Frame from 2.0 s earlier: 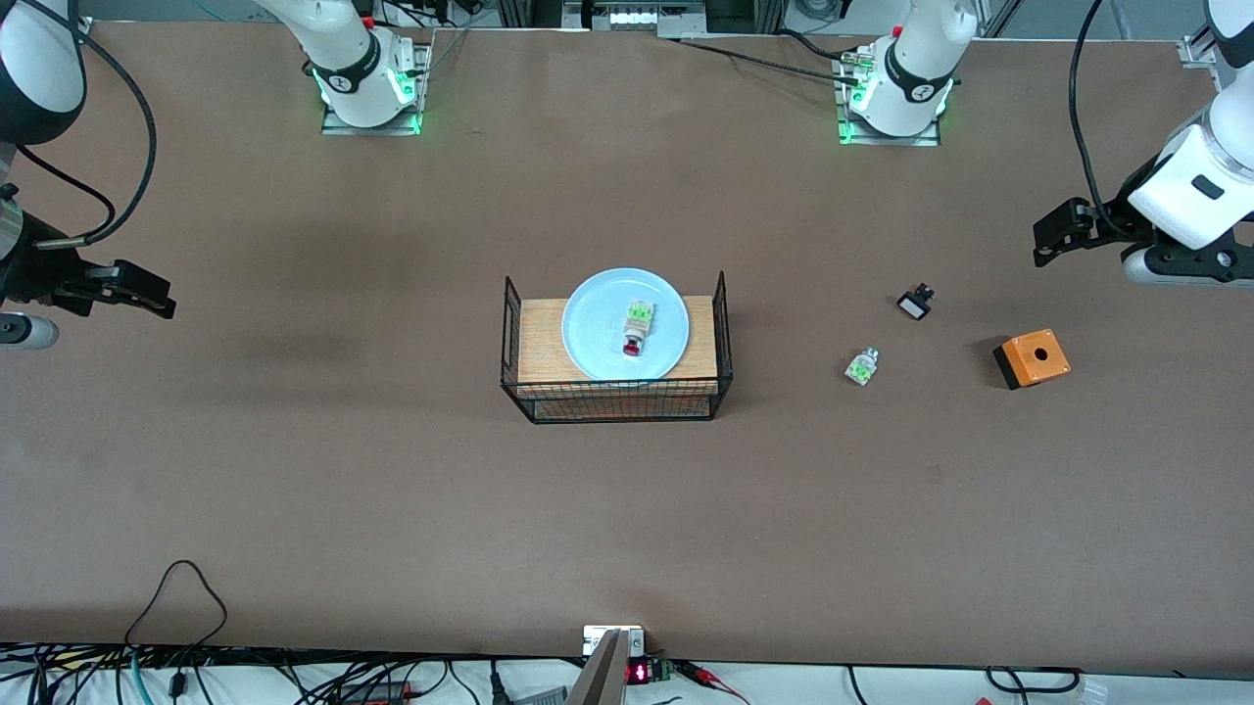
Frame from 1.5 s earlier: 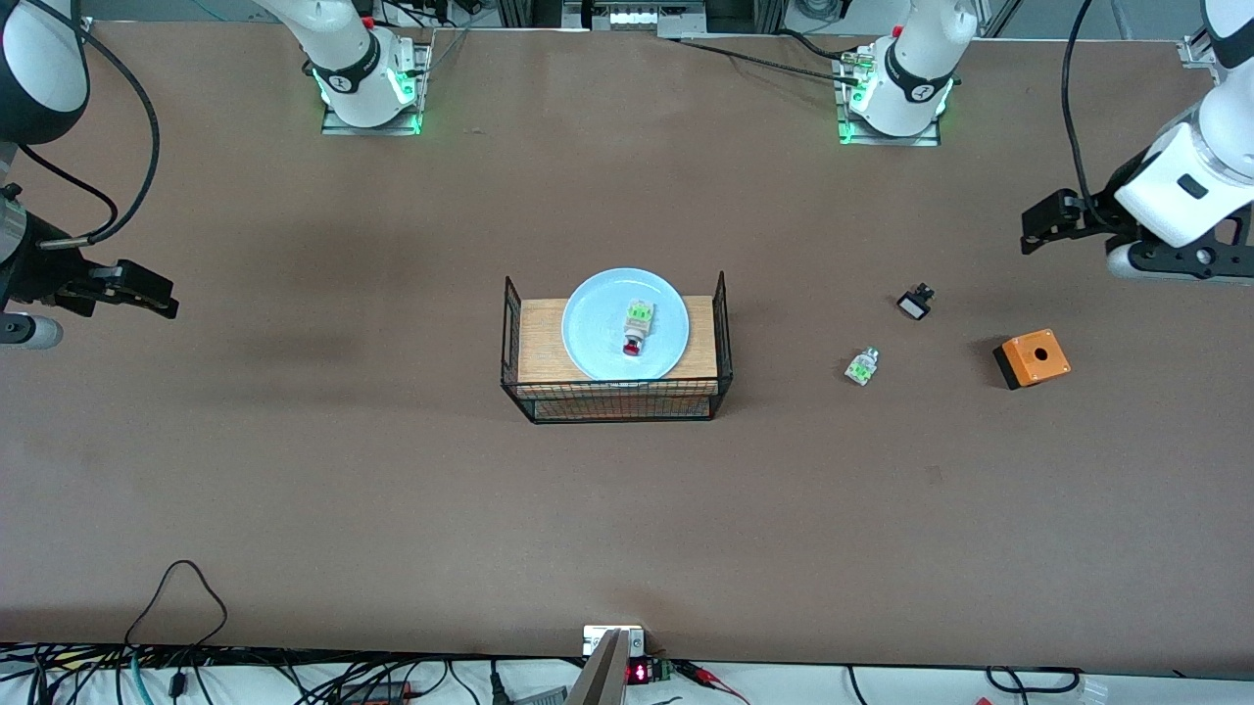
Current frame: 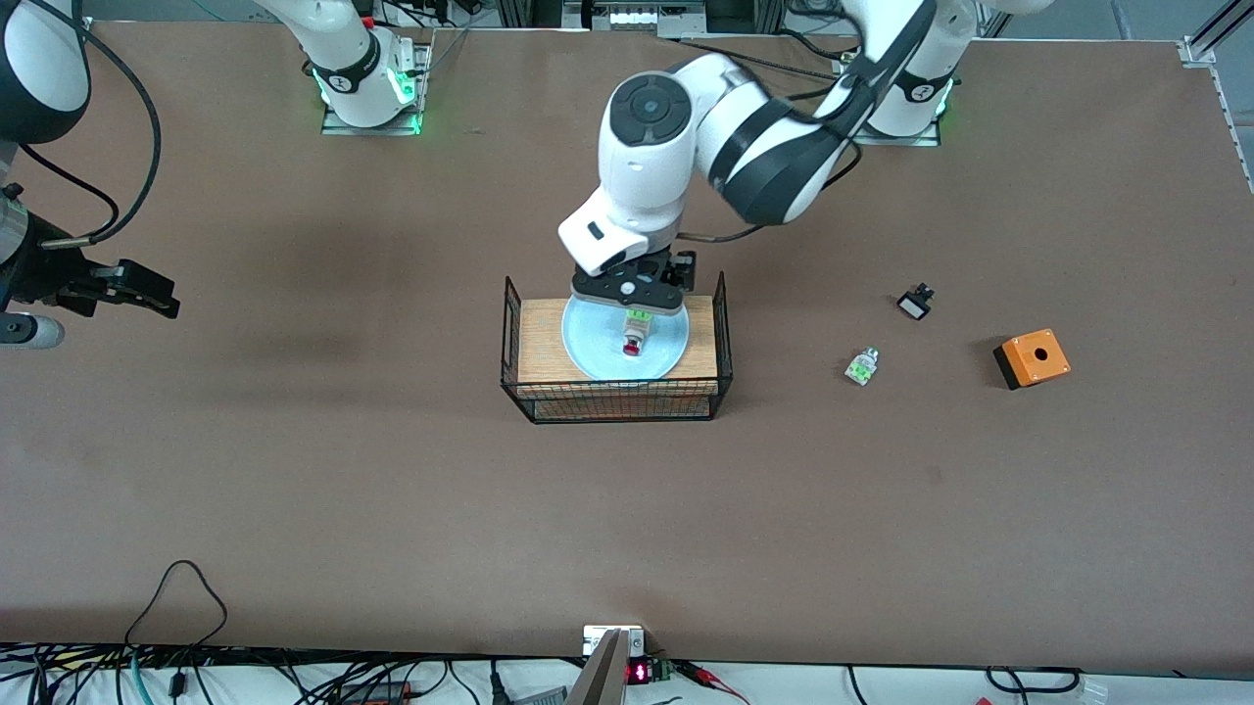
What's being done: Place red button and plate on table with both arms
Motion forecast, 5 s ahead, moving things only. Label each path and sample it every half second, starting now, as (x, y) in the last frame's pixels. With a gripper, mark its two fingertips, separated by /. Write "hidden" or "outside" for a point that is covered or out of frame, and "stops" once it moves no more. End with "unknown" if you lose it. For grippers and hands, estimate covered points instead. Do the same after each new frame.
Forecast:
red push button with green and white body: (637, 327) (637, 327) (634, 326) (639, 314) (698, 282) hidden (968, 370) (959, 383) (951, 396) (944, 405) (944, 405)
robot's left gripper: (600, 285)/(662, 296) (606, 316)/(665, 327) (617, 321)/(649, 327) (623, 318)/(649, 323) (688, 272)/(718, 273) (851, 311)/(884, 315) (960, 356)/(989, 364) (974, 390)/(998, 399) (949, 398)/(971, 406) (934, 402)/(956, 411) (946, 379)/(1000, 397)
robot's right gripper: (96, 309)/(172, 311) (96, 309)/(172, 311) (96, 309)/(172, 311) (96, 309)/(172, 311) (96, 309)/(172, 311) (96, 309)/(173, 311) (104, 303)/(180, 304) (231, 283)/(299, 296) (407, 238)/(469, 263) (540, 259)/(584, 298) (560, 286)/(598, 327)

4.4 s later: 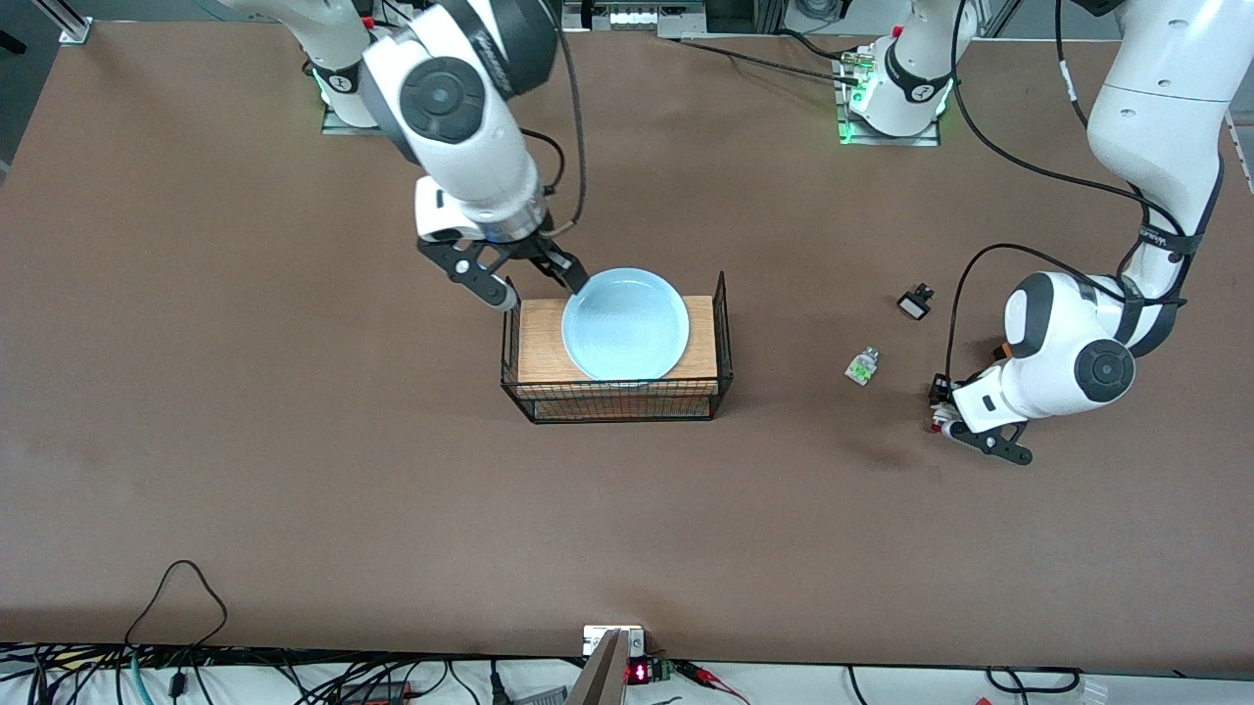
light blue plate: (625, 325) (625, 325) (625, 325) (625, 325) (635, 330) (642, 334) (623, 330) (566, 309) (403, 313) (352, 322) (331, 328)
robot's left gripper: (935, 401)/(956, 410) (938, 389)/(986, 407) (975, 334)/(1043, 350) (1042, 330)/(1123, 341) (1026, 269)/(1105, 279) stops
robot's right gripper: (519, 251)/(568, 287) (558, 281)/(596, 322) (567, 291)/(602, 328) (570, 294)/(600, 326) (578, 303)/(595, 321) (587, 308)/(592, 313) (586, 293)/(587, 294) (512, 265)/(513, 266) (329, 283)/(331, 284) (233, 306)/(235, 306) (271, 324)/(272, 324)

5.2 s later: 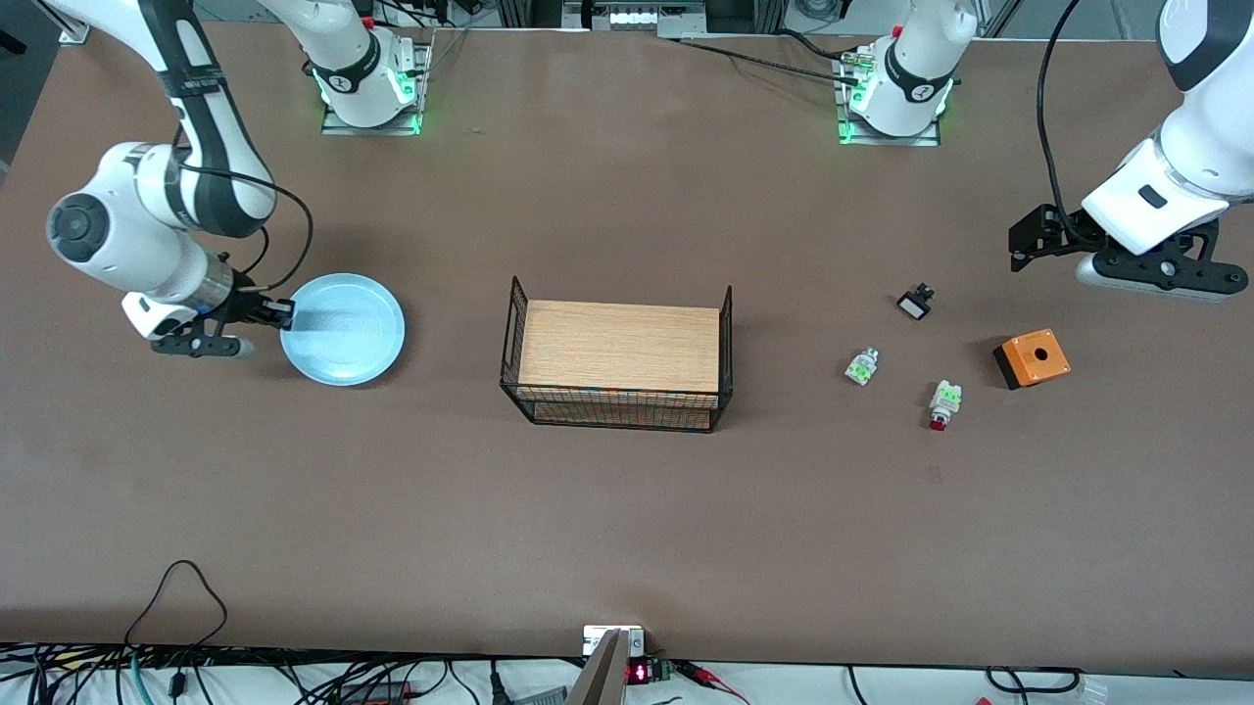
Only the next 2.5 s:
robot's right gripper: (284, 325)/(285, 325) (284, 321)/(300, 321) (222, 303)/(277, 308) (161, 292)/(226, 300) (69, 274)/(143, 285) (66, 264)/(143, 269)

